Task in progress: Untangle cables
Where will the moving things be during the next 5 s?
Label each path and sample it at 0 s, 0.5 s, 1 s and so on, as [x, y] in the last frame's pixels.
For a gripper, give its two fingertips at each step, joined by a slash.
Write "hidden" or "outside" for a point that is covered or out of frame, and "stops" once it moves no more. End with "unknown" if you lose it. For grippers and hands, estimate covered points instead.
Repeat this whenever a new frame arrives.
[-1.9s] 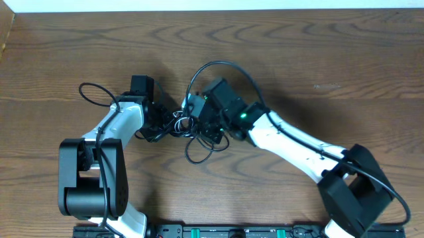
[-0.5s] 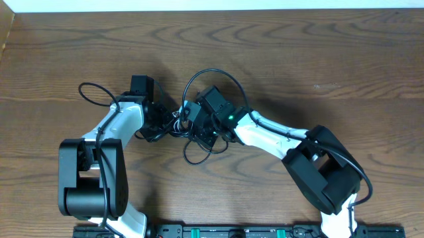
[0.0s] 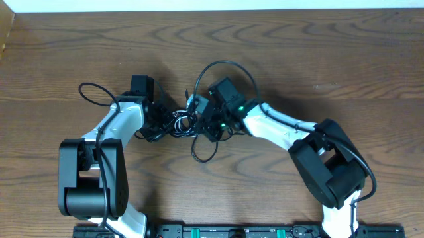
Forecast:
robot's left gripper: [169, 129]/[170, 128] [176, 129]/[176, 128] [175, 123]/[178, 122] [172, 118]/[184, 112] [185, 125]/[196, 119] [192, 129]/[200, 123] [195, 129]/[198, 125] [197, 128]/[198, 127] [191, 121]/[192, 120] [196, 120]/[196, 119] [196, 117]/[196, 116]
robot's right gripper: [197, 129]/[197, 129] [203, 124]/[203, 124] [205, 125]/[205, 125] [201, 129]/[204, 125] [199, 138]/[203, 134] [200, 138]/[203, 136] [202, 137]/[202, 137] [202, 136]/[202, 136] [198, 134]/[200, 130] [197, 132]/[199, 124] [203, 129]/[203, 128]

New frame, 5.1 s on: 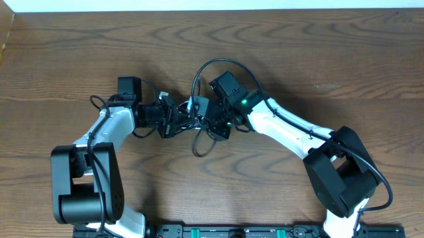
black cable: [200, 124] [200, 128] [199, 121] [205, 126] [202, 127] [203, 125] [204, 122] [205, 121] [206, 120] [209, 119] [211, 118]
white cable: [188, 118] [187, 130] [189, 124] [189, 126] [187, 123] [189, 121] [191, 119] [194, 120] [197, 120] [204, 116] [207, 114]
robot's left gripper: [196, 116]/[196, 115] [190, 114]/[191, 112] [191, 122]/[193, 115] [186, 119]/[188, 112] [175, 123]/[179, 116] [175, 129]/[179, 122] [180, 125]/[185, 118] [193, 130]/[199, 124] [195, 128]/[196, 127] stops
robot's right gripper: [204, 128]/[204, 128] [206, 128]/[206, 128] [197, 118]/[197, 118] [194, 118]/[194, 118] [196, 125]/[200, 119] [199, 124]/[199, 123] [204, 118]/[204, 118] [205, 118]/[205, 118] [207, 117]/[207, 117] [219, 107]/[219, 107] [232, 99]/[232, 99]

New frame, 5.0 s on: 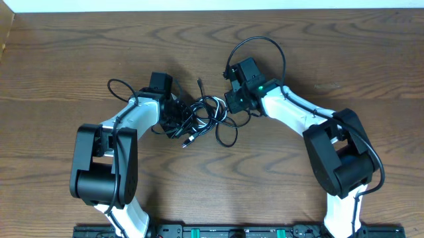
black cable: [211, 118] [209, 121] [206, 122] [208, 120] [210, 119] [210, 118] [210, 120] [209, 122] [208, 123] [206, 125] [204, 125]
white cable: [207, 114] [202, 116] [198, 118] [201, 115] [204, 112] [206, 111] [204, 113] [203, 114] [203, 115] stops
robot's left gripper: [196, 127]/[197, 126] [196, 127]/[197, 126] [196, 126]/[197, 126] [196, 126]/[197, 125] [196, 126]/[197, 125] [186, 129]/[189, 126] [183, 117]/[190, 113] [189, 121]/[195, 117] [191, 122]/[197, 118] [189, 126]/[196, 122] [191, 130]/[192, 130]
robot's right gripper: [232, 99]/[232, 99] [201, 114]/[206, 106] [203, 123]/[208, 114] [229, 119]/[237, 110] [261, 111]/[274, 101] [246, 110]/[262, 107] [239, 103]/[245, 106] [218, 111]/[221, 113] [224, 113]/[230, 117] [218, 119]/[225, 123] [214, 121]/[219, 125]

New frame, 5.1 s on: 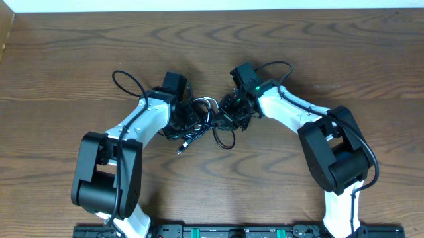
black cable: [203, 126] [195, 126] [195, 126] [193, 125] [195, 120] [197, 116] [197, 116] [197, 116] [197, 116] [195, 118] [193, 122]
white cable: [199, 116] [192, 115] [191, 115] [189, 116] [188, 119] [190, 120] [191, 120] [191, 120] [191, 120] [190, 121] [185, 122]
robot's right gripper: [214, 121]/[219, 125] [210, 124]/[210, 124] [207, 122]/[209, 124] [203, 122]/[203, 122] [203, 111]/[203, 111] [202, 102]/[202, 102] [208, 94]/[210, 95] [194, 98]/[202, 99] [202, 103]/[208, 104] [201, 107]/[207, 109] [195, 112]/[199, 114]

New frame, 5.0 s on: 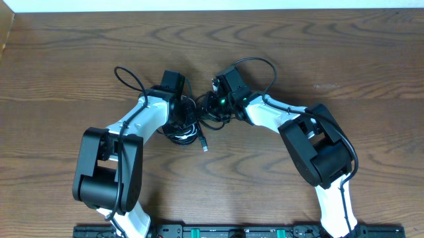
black cable: [193, 122] [193, 119] [193, 117] [193, 115] [192, 115] [190, 116] [186, 116] [177, 119] [174, 121] stops
white cable: [185, 122] [187, 122] [188, 122] [189, 122] [187, 121] [185, 121] [181, 122] [171, 127] [168, 129] [168, 127] [169, 125]
robot's left gripper: [190, 128]/[191, 127] [189, 128]/[190, 128] [189, 128]/[190, 128] [183, 127]/[184, 126] [178, 126]/[179, 125] [177, 125]/[178, 124] [177, 125]/[178, 124] [177, 125]/[178, 124] [158, 107]/[159, 107] [149, 119]/[152, 116] [141, 116]/[145, 110]
robot's right gripper: [195, 112]/[199, 114] [192, 109]/[192, 109] [189, 102]/[189, 102] [194, 99]/[194, 99] [196, 96]/[200, 98] [189, 103]/[197, 105] [185, 103]/[188, 104] [178, 106]/[179, 106] [178, 109]/[178, 109] [180, 112]/[180, 112] [180, 112]/[180, 112]

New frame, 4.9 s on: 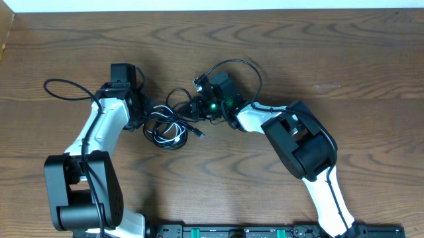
black cable: [172, 123] [179, 125] [185, 126] [191, 130] [198, 136] [199, 138] [192, 135] [184, 132] [184, 129] [185, 126] [186, 123]
white cable: [168, 125] [175, 127] [182, 130] [188, 134] [194, 139] [195, 140] [188, 136] [181, 132] [181, 131] [181, 129] [182, 127]
robot's left gripper: [140, 116]/[145, 110] [163, 113]/[164, 112] [170, 112]/[171, 111] [174, 116]/[175, 115] [182, 119]/[183, 118] [182, 118]/[183, 118] [176, 117]/[177, 116] [177, 118]/[178, 117] [184, 118]/[185, 117] [185, 121]/[186, 120] [182, 128]/[182, 128]
robot's right gripper: [180, 112]/[180, 112] [178, 111]/[183, 112] [187, 107]/[196, 110] [198, 117]/[205, 120] [201, 119]/[204, 120] [203, 114]/[213, 117] [204, 135]/[213, 137] [198, 142]/[198, 142] [191, 141]/[191, 141] [191, 139]/[191, 139] [193, 130]/[193, 130]

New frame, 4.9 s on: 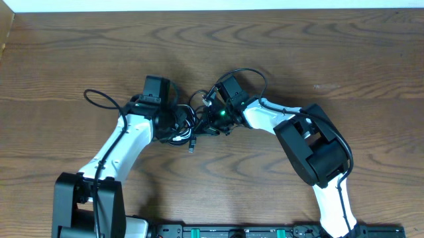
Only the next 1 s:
black cable: [185, 124] [190, 122] [195, 120]
white cable: [182, 128] [185, 124] [189, 121]
robot's left gripper: [183, 126]/[184, 125] [183, 118]/[184, 117] [187, 110]/[188, 109]
robot's right gripper: [194, 132]/[194, 132] [194, 127]/[194, 127] [200, 111]/[203, 112]

